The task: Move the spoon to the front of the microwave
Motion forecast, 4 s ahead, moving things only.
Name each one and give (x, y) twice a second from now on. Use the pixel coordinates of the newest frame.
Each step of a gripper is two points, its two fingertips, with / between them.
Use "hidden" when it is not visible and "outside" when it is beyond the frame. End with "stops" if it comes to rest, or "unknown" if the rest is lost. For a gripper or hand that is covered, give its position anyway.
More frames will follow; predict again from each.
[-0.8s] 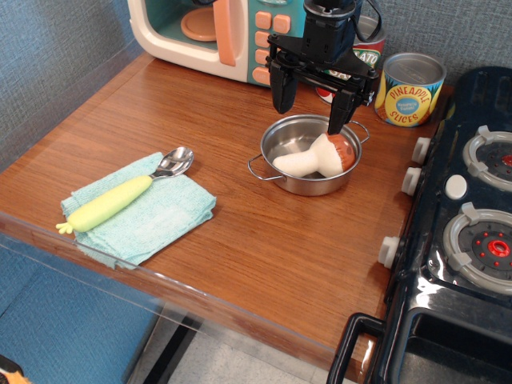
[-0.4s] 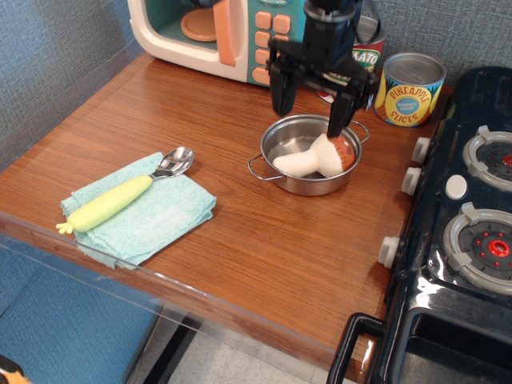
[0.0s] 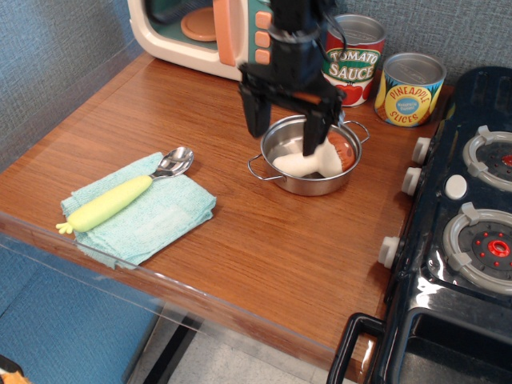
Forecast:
spoon with yellow-green handle: (126, 192) (126, 192) (126, 192) (124, 192) (123, 184) (142, 137) (191, 130) (198, 124) (202, 128)
light blue folded cloth: (138, 210) (138, 210) (138, 210) (138, 209) (137, 208) (136, 208) (139, 207) (144, 200) (144, 201)
black robot gripper: (258, 136)/(309, 156) (180, 157)/(225, 183) (109, 174)/(149, 203) (109, 188)/(133, 205) (110, 182)/(131, 196) (128, 135)/(150, 146) (178, 130)/(197, 140) (182, 124)/(207, 135) (182, 119)/(221, 135)

